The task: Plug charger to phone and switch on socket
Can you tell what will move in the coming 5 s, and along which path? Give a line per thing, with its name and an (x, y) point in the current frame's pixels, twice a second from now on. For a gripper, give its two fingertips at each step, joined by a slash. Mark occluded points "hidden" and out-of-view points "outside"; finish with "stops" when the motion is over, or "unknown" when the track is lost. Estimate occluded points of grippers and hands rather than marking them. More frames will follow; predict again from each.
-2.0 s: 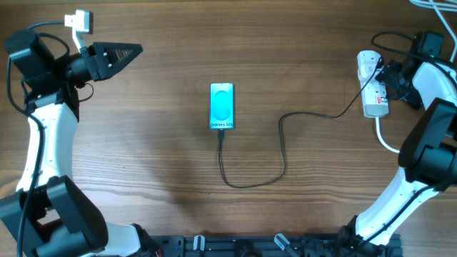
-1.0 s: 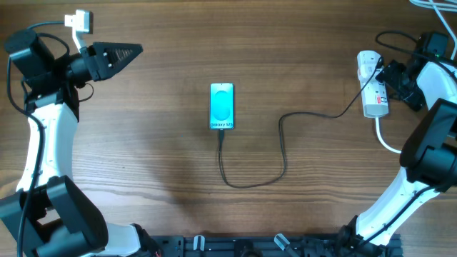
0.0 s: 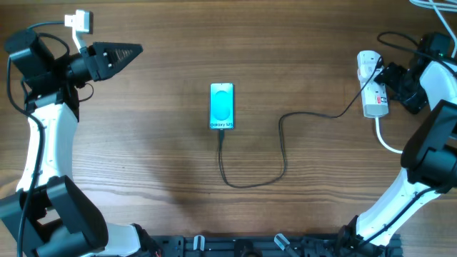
robot's left gripper: (142, 48)/(139, 50) (142, 48)/(139, 50) (142, 48)/(139, 50) (142, 48)/(139, 50) (142, 48)/(139, 50) (142, 48)/(139, 50) (142, 48)/(139, 50) (139, 43)/(139, 52) (180, 41)/(204, 64) (181, 94)/(204, 109) (172, 128)/(199, 139)
robot's right gripper: (377, 87)/(403, 107) (368, 91)/(397, 108) (371, 99)/(400, 116) (374, 95)/(406, 106) (377, 89)/(409, 100) (386, 78)/(419, 89) (389, 70)/(422, 81) stops

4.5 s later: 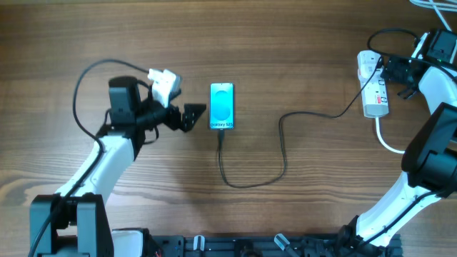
robot's left gripper: (181, 94)/(204, 109) (172, 128)/(199, 139) (166, 152)/(194, 160) (152, 150)/(184, 156) (137, 136)/(173, 142) (132, 133)/(170, 140) stops
robot's right gripper: (390, 70)/(423, 80) (390, 70)/(423, 80) (390, 70)/(423, 80) (390, 70)/(423, 80) (390, 70)/(423, 80) (390, 70)/(423, 80) (390, 70)/(423, 80) (390, 70)/(423, 80) (412, 47)/(449, 60) (438, 27)/outside (454, 17)/outside

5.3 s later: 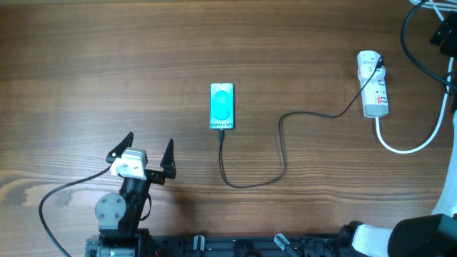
robot's right gripper: (454, 18)/outside (455, 24)/outside (454, 25)/outside (442, 42)/outside (407, 71)/(449, 85) (361, 106)/(393, 117) (331, 121)/(360, 126) (317, 136)/(346, 136) (314, 144)/(344, 143) (313, 150)/(343, 149) (314, 151)/(345, 149)

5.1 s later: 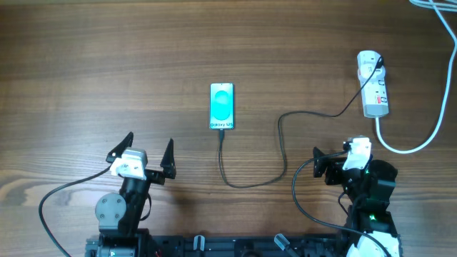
robot's right gripper: (315, 150)/(346, 148) (317, 146)/(350, 144) (324, 137)/(359, 133) (324, 135)/(364, 127) (318, 137)/(358, 125) (325, 134)/(366, 127) (330, 132)/(371, 128) stops

